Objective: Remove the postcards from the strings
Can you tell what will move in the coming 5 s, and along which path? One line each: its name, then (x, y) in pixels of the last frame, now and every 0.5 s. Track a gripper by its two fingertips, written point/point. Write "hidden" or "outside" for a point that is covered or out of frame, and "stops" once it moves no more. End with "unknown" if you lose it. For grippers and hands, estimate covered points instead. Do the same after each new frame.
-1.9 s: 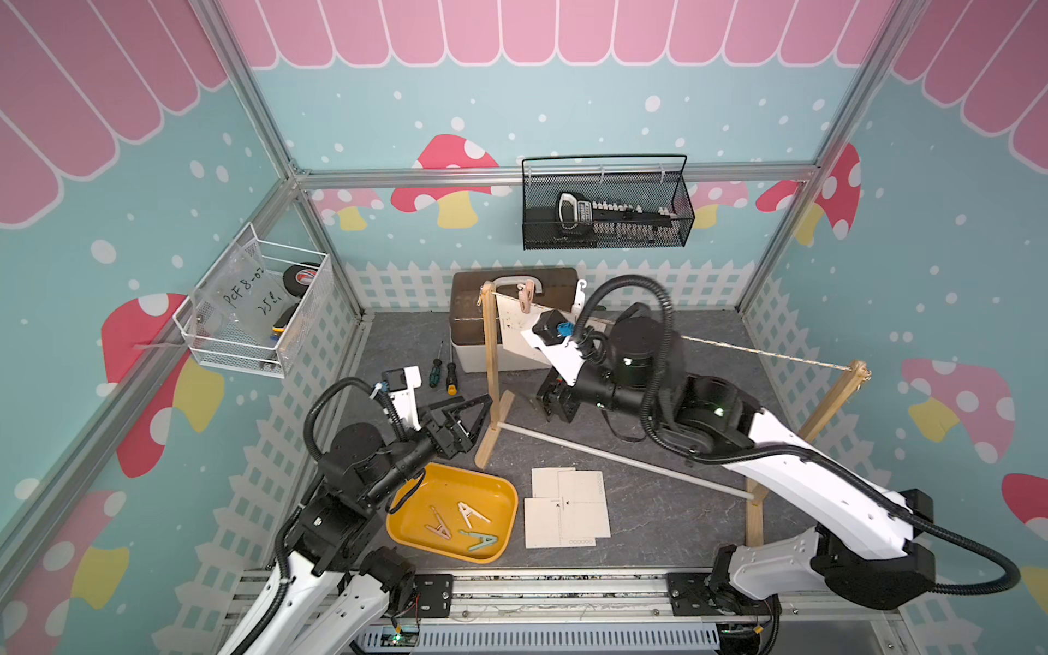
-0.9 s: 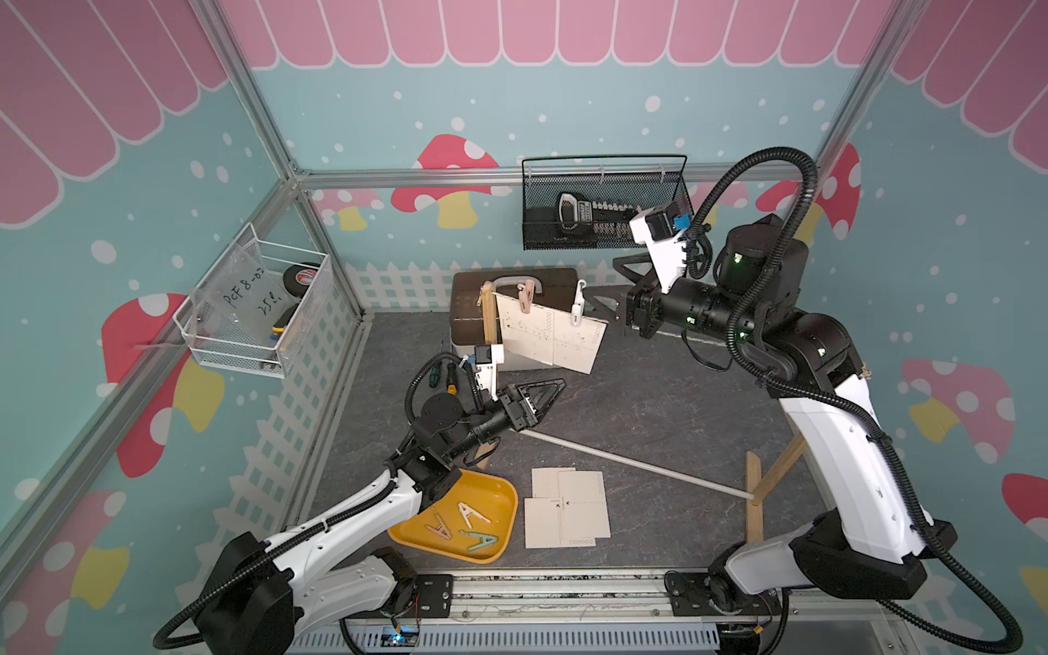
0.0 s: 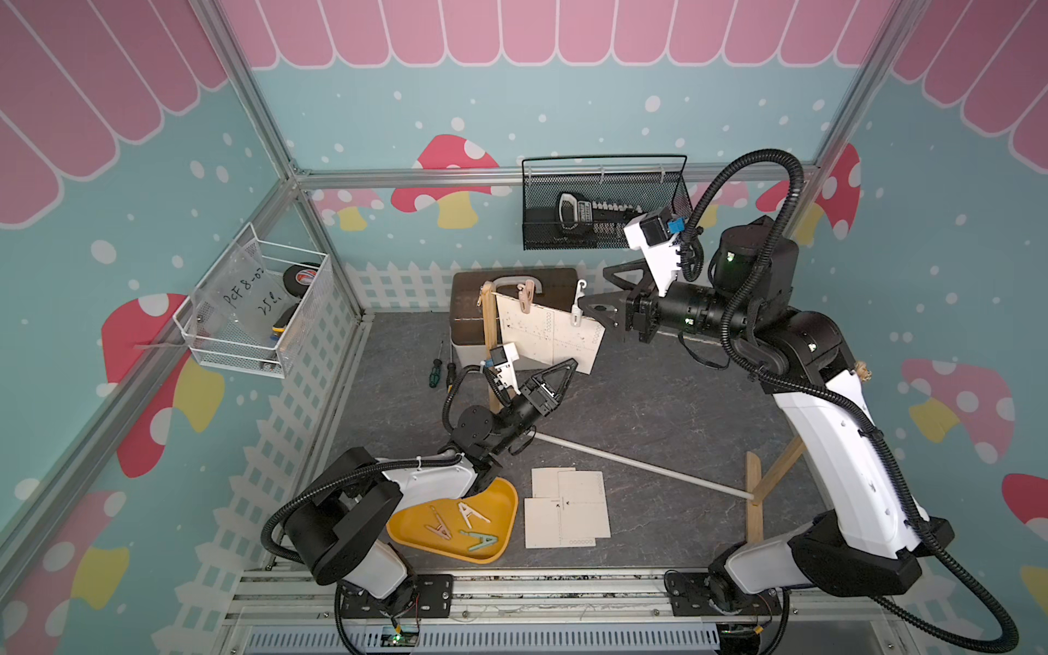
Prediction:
white clothespin: (578, 301) (580, 298) (583, 293) (584, 288) (584, 290) (583, 291) (583, 291) (588, 291) (599, 305) (622, 349) (639, 349)
robot's right gripper: (580, 301)/(603, 276) (580, 302)/(602, 277) (575, 299)/(596, 279) (567, 302)/(577, 290) (570, 296)/(575, 290) (571, 294)/(576, 289) (572, 292)/(577, 287) (578, 289)/(583, 285) (589, 304)/(593, 298) (611, 348)/(614, 341) (627, 347)/(631, 341)

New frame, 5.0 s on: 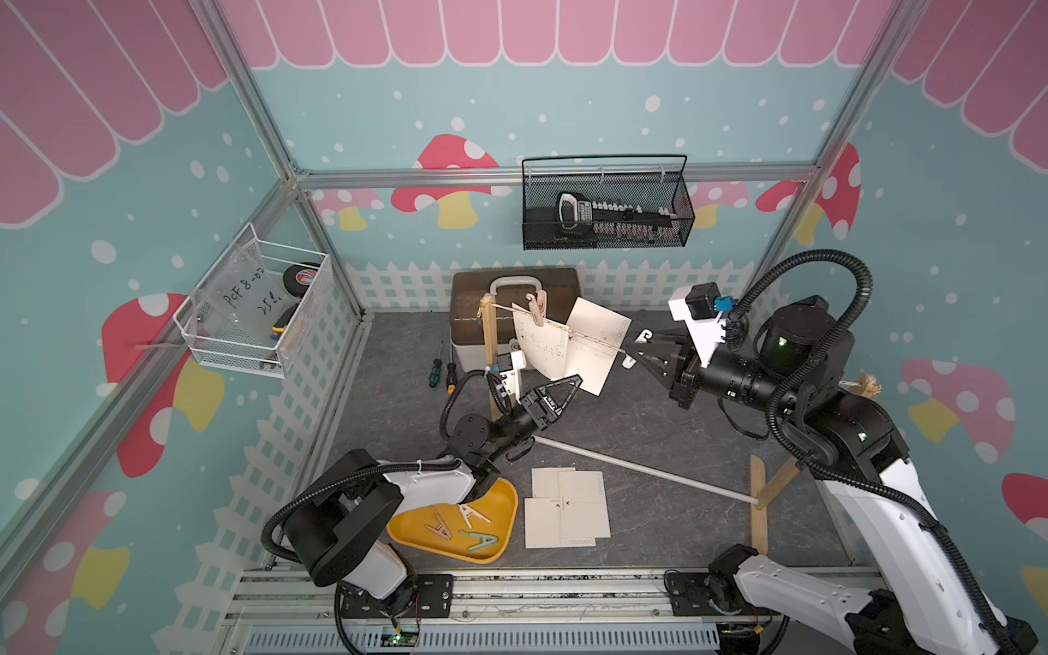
white clothespin: (639, 349) (639, 309) (628, 373) (572, 461) (541, 489) (520, 503) (499, 516) (491, 521) stops
robot's right gripper: (627, 347)/(631, 341) (621, 309)/(626, 303) (622, 360)/(625, 353) (562, 466)/(564, 459) (495, 499)/(497, 491) (483, 520)/(485, 493) (497, 499)/(503, 470) (578, 437)/(590, 425) (593, 405)/(603, 399) (596, 384)/(604, 383) (595, 368)/(598, 367)

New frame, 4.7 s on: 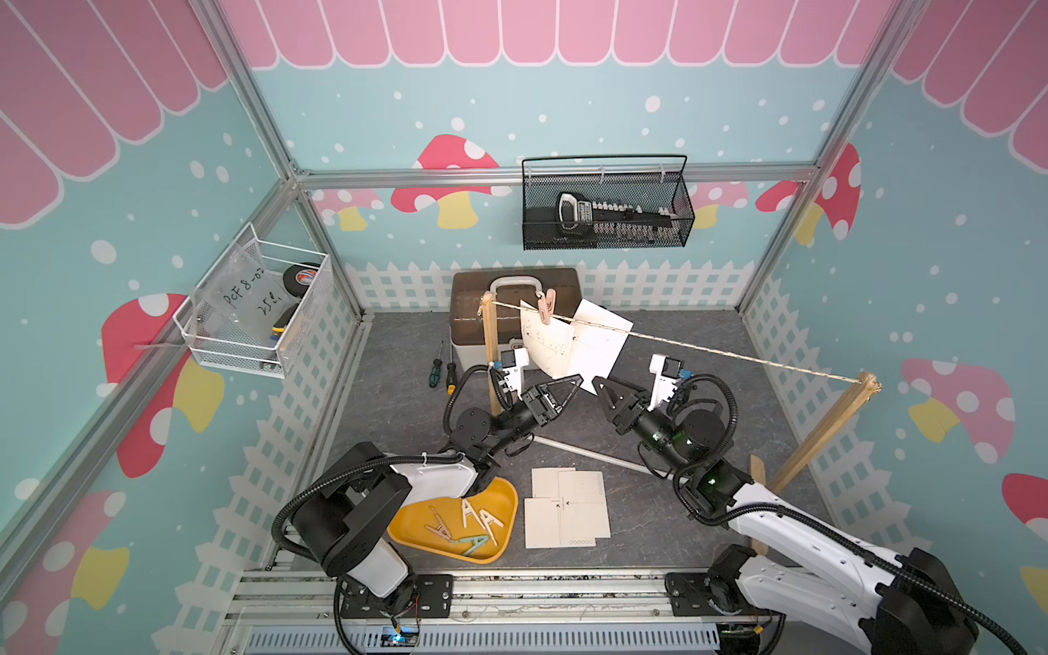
cream postcard: (594, 347) (594, 347) (594, 347) (601, 350) (609, 366) (601, 421) (586, 475) (583, 503) (588, 504) (593, 513) (593, 513)
robot's left gripper: (582, 379)/(582, 379) (582, 379)/(582, 379) (583, 380)/(582, 379) (578, 394)/(579, 391) (564, 411)/(570, 409) (535, 411)/(553, 423) (514, 415)/(537, 427) (510, 416)/(535, 428) (512, 419)/(537, 431) (512, 421)/(538, 430) (517, 416)/(538, 414)
robot's right gripper: (595, 379)/(601, 378) (595, 368)/(596, 368) (596, 368)/(596, 368) (602, 369)/(602, 369) (614, 384)/(614, 384) (610, 440)/(611, 440) (600, 486)/(601, 485) (597, 503)/(597, 503) (601, 501)/(604, 500) (605, 484)/(620, 478) (586, 521)/(596, 498)

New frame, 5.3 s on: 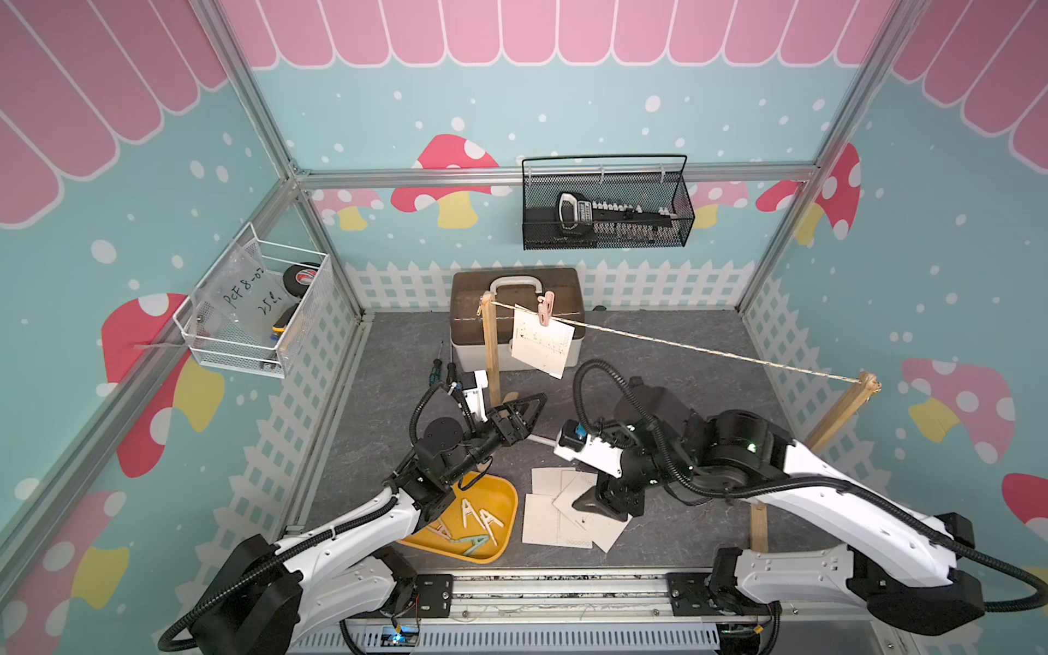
pink clothespin: (545, 309) (545, 309) (545, 308) (549, 307) (552, 304) (549, 303) (549, 303) (557, 285) (594, 295) (539, 383) (475, 460)
cream postcard: (542, 341) (542, 341) (542, 341) (542, 341) (541, 341) (540, 341) (540, 342) (540, 347) (526, 362) (418, 383) (331, 386)
robot's left gripper: (528, 403)/(545, 397) (535, 374)/(545, 369) (540, 357)/(541, 354) (539, 355)/(538, 354) (534, 359)/(534, 359) (535, 361)/(535, 361) (535, 362)/(535, 362) (530, 374)/(530, 374) (511, 390)/(512, 390) (410, 419)/(411, 419) (331, 423)/(333, 423)
robot's right gripper: (576, 507)/(582, 472) (544, 355)/(575, 311) (550, 305)/(583, 275) (535, 309)/(563, 282) (530, 307)/(550, 288) (534, 303)/(546, 291) (537, 300)/(544, 293) (545, 278)/(552, 271) (580, 288)/(586, 280) (526, 382)/(528, 372) (473, 461)/(475, 451)

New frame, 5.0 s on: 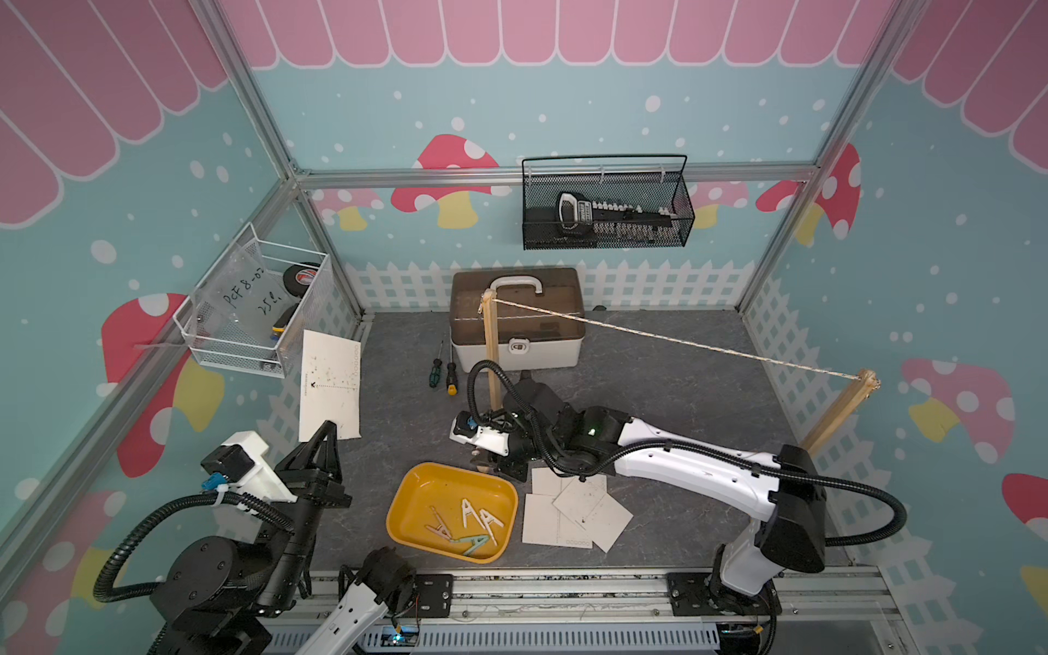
pink clothespin: (475, 460) (445, 489) stops
cream postcard: (331, 386) (361, 376) (432, 410) (513, 456) (578, 493) (575, 495) stops
robot's left gripper: (331, 423)/(333, 423) (354, 413)/(356, 413) (451, 399)/(452, 400) (532, 471)/(533, 471) (561, 494)/(563, 494) (530, 469)/(569, 472) (422, 407)/(471, 400) (379, 411)/(413, 383) (374, 412)/(412, 395) (410, 395)/(448, 392) (403, 391)/(442, 387)
robot's right gripper: (473, 461)/(475, 451) (465, 487)/(472, 456) (529, 437)/(548, 410) (598, 420)/(624, 412) (612, 423)/(638, 420) (612, 429)/(638, 426) (622, 396)/(648, 396) (668, 394)/(695, 398) (676, 392)/(709, 393) (685, 401)/(717, 403) (685, 396)/(726, 401)

